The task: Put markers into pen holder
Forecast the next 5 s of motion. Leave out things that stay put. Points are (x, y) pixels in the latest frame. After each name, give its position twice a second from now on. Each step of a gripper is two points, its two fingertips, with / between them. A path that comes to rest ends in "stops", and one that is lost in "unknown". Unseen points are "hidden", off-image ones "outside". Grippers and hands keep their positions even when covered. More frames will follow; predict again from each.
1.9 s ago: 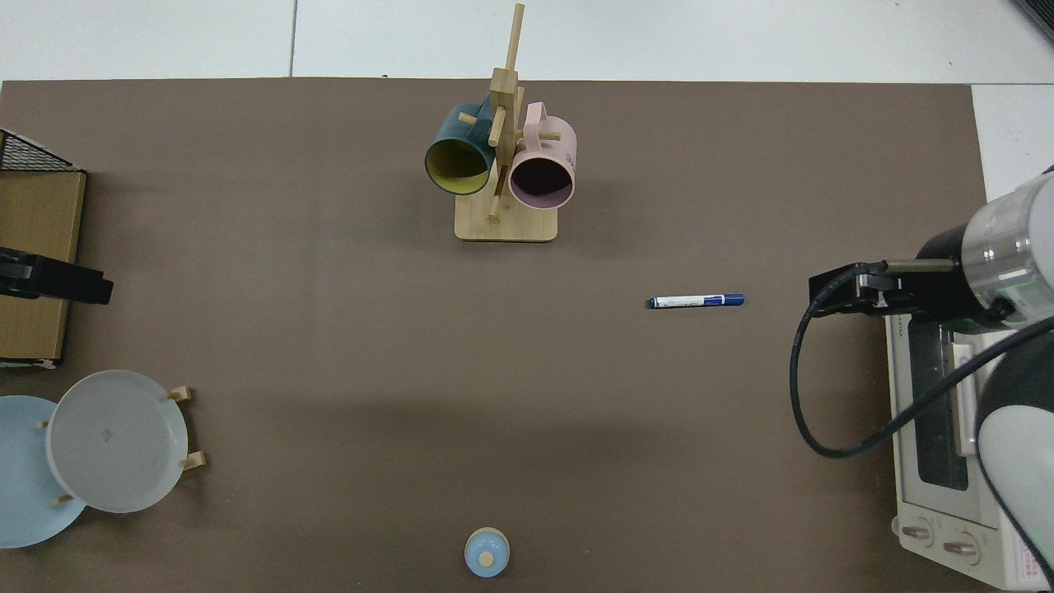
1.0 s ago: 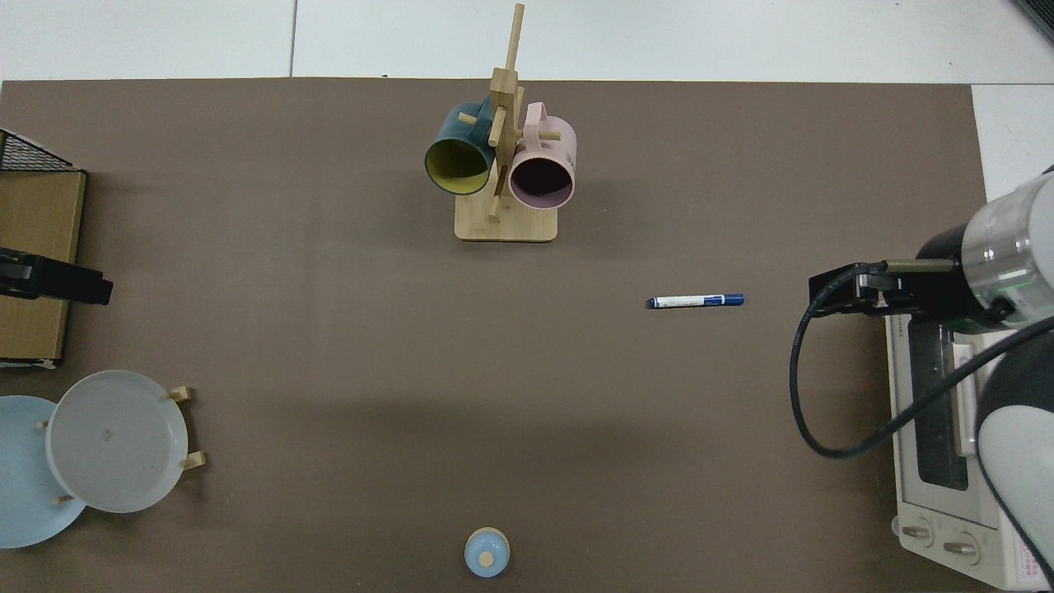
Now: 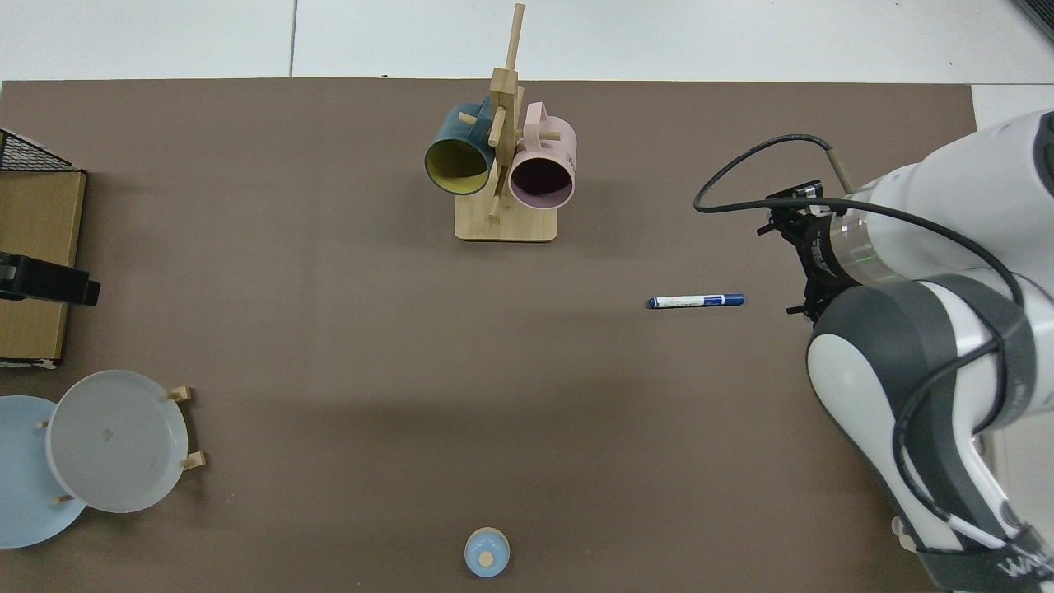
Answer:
blue and white marker: (697, 301) (697, 301) (697, 301) (697, 301) (697, 301) (696, 301) (693, 295) (692, 296) (689, 297) (571, 347) (483, 381)
left gripper: (97, 293)/(89, 288) (100, 298)/(91, 292) (102, 306)/(92, 300) (105, 315)/(95, 308) (112, 322)/(103, 314) (117, 324)/(107, 316) (117, 324)/(107, 316) (117, 324)/(107, 316) (120, 325)/(110, 317) (158, 330)/(146, 328) (234, 334)/(217, 346)
right gripper: (787, 311)/(776, 242) (758, 313)/(758, 257) (738, 315)/(737, 269) (722, 317)/(722, 276) (714, 317)/(715, 279) (715, 308)/(715, 291) (717, 296)/(715, 288) (719, 293)/(715, 285) (723, 292)/(718, 282) (610, 345)/(607, 335) (519, 378)/(516, 368)

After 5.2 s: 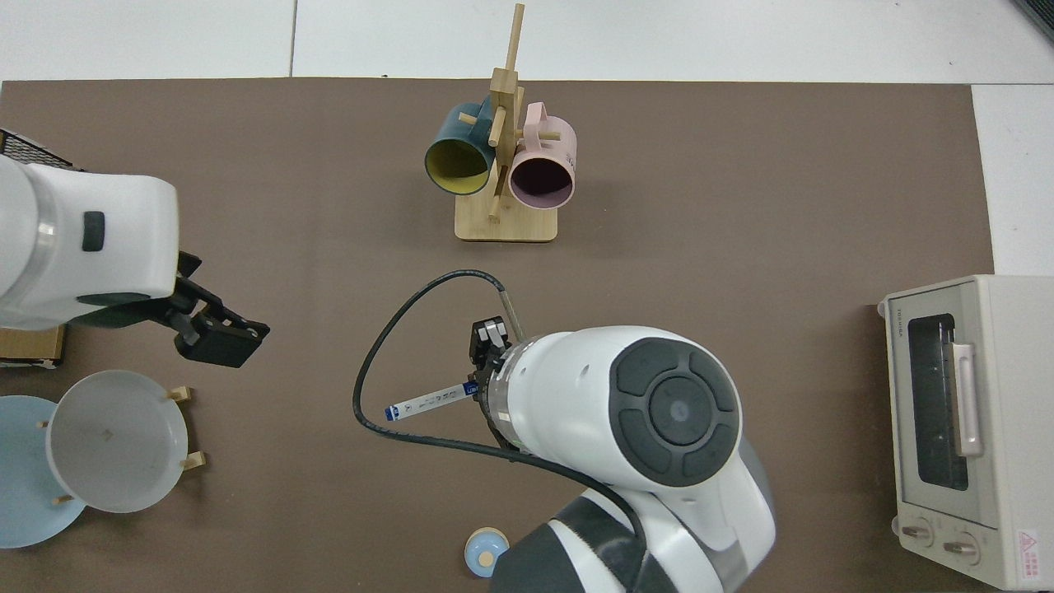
blue and white marker: (450, 394) (440, 387) (436, 384) hidden hidden hidden hidden hidden hidden (427, 341) (404, 328)
left gripper: (263, 336)/(244, 352) (336, 359)/(307, 336) (345, 366)/(315, 343) (422, 379)/(405, 362) (432, 372)/(415, 357) (431, 367)/(420, 357) (427, 361)/(423, 356) (424, 357)/(421, 352) (417, 355)/(414, 350) (401, 353)/(398, 348) (376, 341)/(373, 336)
right gripper: (484, 390)/(481, 381) (474, 382)/(471, 372) (471, 378)/(467, 368) (461, 354)/(458, 344) (461, 349)/(458, 339) (461, 348)/(458, 338) (461, 348)/(457, 336) (462, 354)/(454, 331) (476, 356)/(462, 320) (524, 337)/(505, 302) (578, 309)/(567, 291)

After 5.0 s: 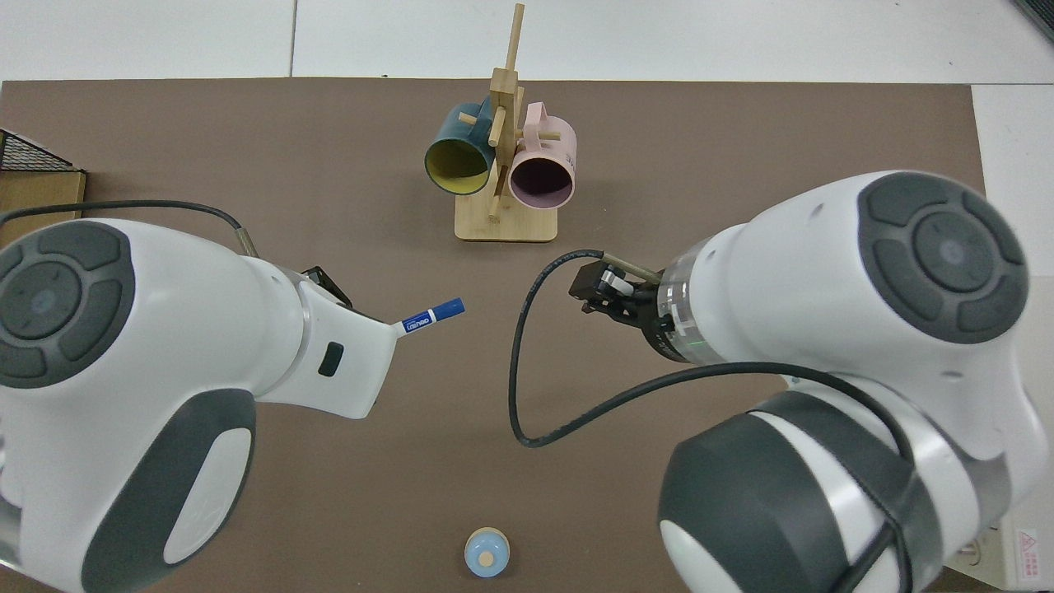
blue and white marker: (402, 326) (386, 316) (368, 316) (290, 304) (128, 282) (3, 262) hidden hidden hidden hidden hidden
left gripper: (374, 339)/(371, 334) (356, 330)/(353, 325) (339, 329)/(335, 324) (261, 317)/(257, 311) (160, 303)/(156, 296) outside outside outside outside outside outside
right gripper: (583, 306)/(573, 290) (722, 290)/(728, 300) (786, 288)/(794, 296) (791, 288)/(799, 296) (791, 289)/(799, 297) (791, 289)/(799, 298) (803, 279)/(811, 288) (814, 262)/(822, 272) stops

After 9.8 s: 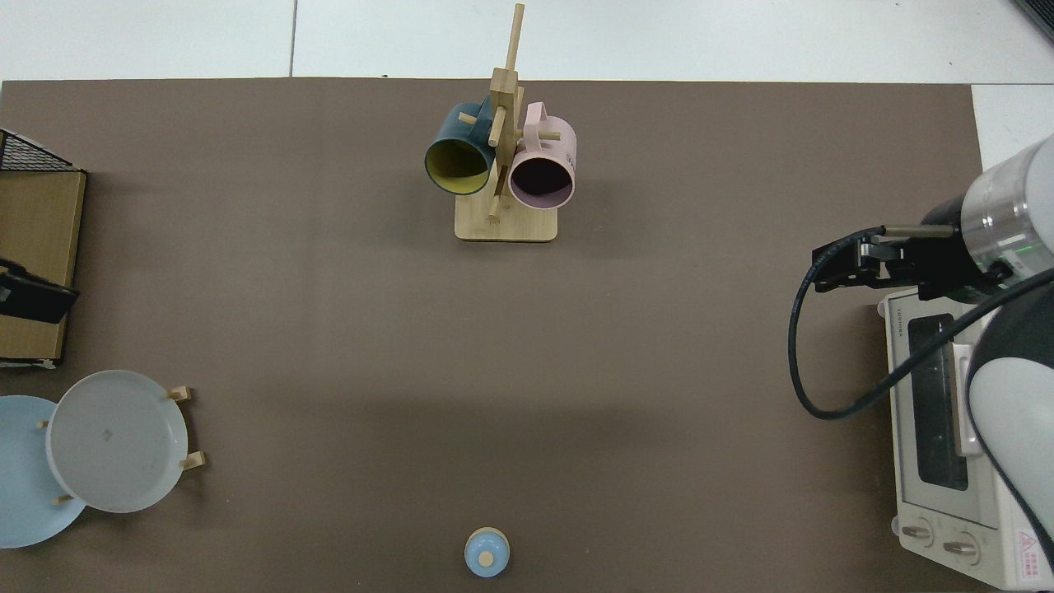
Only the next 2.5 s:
left gripper: (74, 303)/(64, 306) (123, 296)/(113, 297) (142, 295)/(132, 295) (150, 301)/(140, 296) (148, 304)/(139, 297) (139, 301)/(131, 294)

